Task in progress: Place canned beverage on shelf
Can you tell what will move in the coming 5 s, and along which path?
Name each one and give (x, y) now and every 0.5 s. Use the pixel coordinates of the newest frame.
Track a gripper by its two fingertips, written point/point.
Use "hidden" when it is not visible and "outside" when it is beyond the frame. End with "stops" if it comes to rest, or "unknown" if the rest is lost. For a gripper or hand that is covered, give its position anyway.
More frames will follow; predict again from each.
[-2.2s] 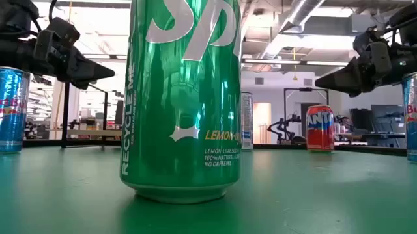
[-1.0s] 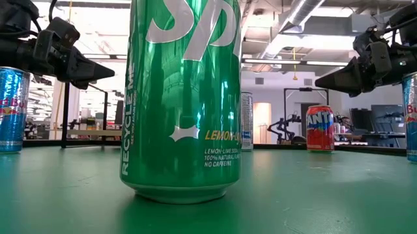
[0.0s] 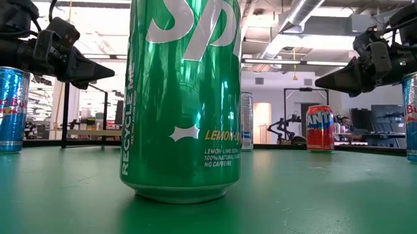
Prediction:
robot's left gripper: (112, 72)/(112, 72) (112, 72)/(112, 72) (112, 72)/(112, 72) (114, 62)/(114, 62) (115, 65)/(115, 64) (114, 65)/(114, 64) (114, 68)/(114, 64) (115, 68)/(113, 63) (115, 70)/(113, 64) stops
robot's right gripper: (316, 84)/(315, 86) (316, 84)/(315, 86) (315, 77)/(314, 79) (310, 28)/(310, 30) (267, 35)/(268, 36) (245, 55)/(247, 58) (231, 42)/(231, 52) (197, 29)/(199, 39) (175, 33)/(180, 51) (172, 48)/(181, 62) (178, 50)/(189, 67)

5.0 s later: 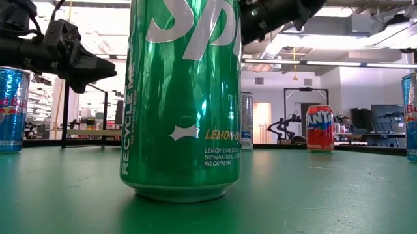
robot's right gripper: (178, 50)/(189, 67) (180, 59)/(190, 74) (182, 64)/(192, 77) (177, 48)/(184, 60) (166, 19)/(171, 30) (185, 46)/(189, 54) (194, 77)/(197, 83) (197, 84)/(200, 90) (196, 85)/(201, 92) (199, 80)/(203, 87) (207, 62)/(209, 72)

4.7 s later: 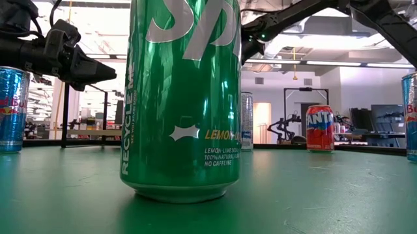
blue Red Bull can: (414, 118) (414, 118) (414, 118) (414, 118) (414, 118) (414, 118) (414, 118) (414, 118) (414, 118) (410, 97) (331, 62)
robot's right gripper: (199, 76)/(203, 83) (225, 57)/(227, 70) (263, 32)/(263, 48) (281, 19)/(281, 43) (333, 41)/(345, 61) (407, 65)/outside (410, 70)/outside (401, 76)/outside (408, 89)/outside (408, 71)/outside (289, 28)/(300, 39)

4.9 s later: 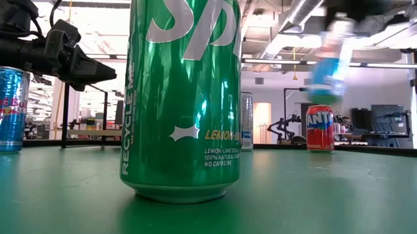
robot's right gripper: (316, 32)/(329, 44) (214, 31)/(219, 40) (199, 77)/(202, 80) (201, 78)/(202, 80) (203, 79)/(204, 81) (199, 76)/(201, 80) (198, 85)/(200, 88) (195, 84)/(197, 87) (192, 82)/(196, 86) (199, 62)/(202, 67) (200, 70)/(200, 71)

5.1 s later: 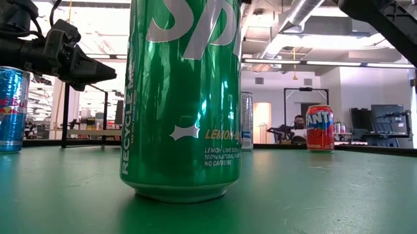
robot's right gripper: (204, 78)/(204, 78) (203, 83)/(203, 83) (192, 78)/(192, 78) (201, 86)/(201, 86) (190, 97)/(190, 97) (182, 93)/(182, 93) (184, 92)/(184, 92) (176, 87)/(176, 87) (175, 84)/(175, 84) stops

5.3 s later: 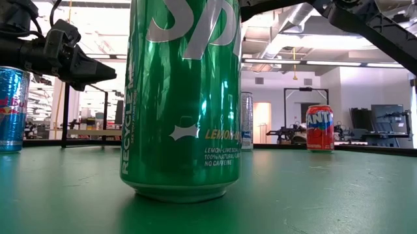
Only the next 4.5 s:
robot's right gripper: (175, 84)/(175, 84) (174, 84)/(174, 84) (189, 91)/(190, 91) (188, 83)/(188, 83) (185, 64)/(185, 62) (217, 33)/(218, 36) (220, 49)/(221, 52) (193, 81)/(193, 81) (195, 82)/(195, 82) (194, 84)/(194, 84)

